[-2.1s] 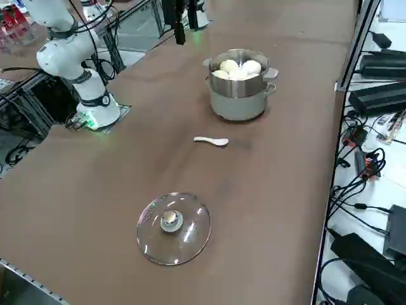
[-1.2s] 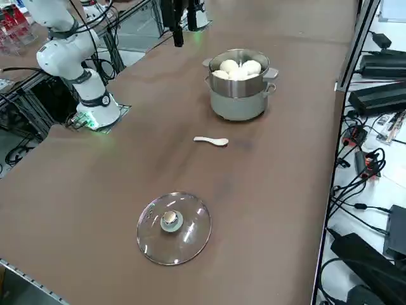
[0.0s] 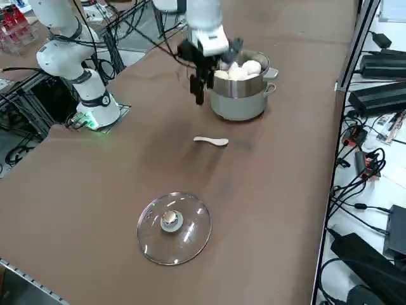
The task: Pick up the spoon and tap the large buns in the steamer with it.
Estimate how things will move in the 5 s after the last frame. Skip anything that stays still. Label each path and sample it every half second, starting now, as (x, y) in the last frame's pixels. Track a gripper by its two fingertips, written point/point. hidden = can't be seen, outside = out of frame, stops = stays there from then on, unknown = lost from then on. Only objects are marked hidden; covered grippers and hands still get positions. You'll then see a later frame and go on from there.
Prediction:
gripper: (199, 103)/(210, 87) (201, 120)/(210, 105) (200, 133)/(209, 118) (201, 141)/(209, 127) (202, 146)/(210, 132) (203, 147)/(209, 135) (203, 147)/(209, 137) stops

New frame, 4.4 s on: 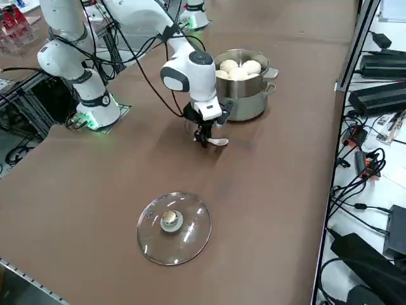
white spoon: (212, 140) (212, 141) (212, 141) (213, 141) (214, 138) (215, 128) (223, 94) (229, 73) (230, 71) (232, 70) (233, 67)
gripper: (204, 146)/(208, 139) (205, 146)/(208, 139) (206, 144)/(208, 140) (207, 143)/(209, 141) (208, 143)/(209, 140) (209, 133)/(210, 131) (213, 98)/(215, 95) (225, 65)/(226, 63) (225, 63)/(227, 61) (224, 71)/(226, 69) (225, 72)/(227, 70)

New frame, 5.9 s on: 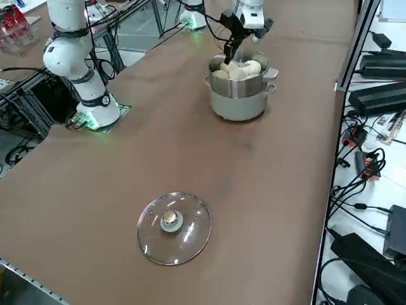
white spoon: (233, 61) (234, 67) (235, 69) (235, 65) (236, 62) (231, 71) (224, 84) (217, 97) hidden hidden hidden
gripper: (227, 62)/(229, 60) (228, 70)/(230, 68) (228, 73)/(229, 72) (231, 69)/(232, 68) (230, 66)/(231, 64) (224, 67)/(225, 65) (214, 83)/(215, 81) (211, 99)/(211, 97) (207, 116)/(207, 115) (208, 123)/(209, 122) (208, 127)/(208, 126)

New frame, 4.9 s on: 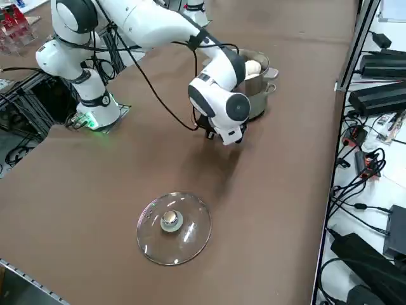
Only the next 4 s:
gripper: (208, 126)/(209, 125) (208, 131)/(208, 129) (207, 132)/(208, 129) (206, 137)/(209, 127) (207, 141)/(214, 121) (211, 127)/(218, 104) (211, 89)/(220, 70) (199, 50)/(212, 34) (178, 41)/(192, 27)

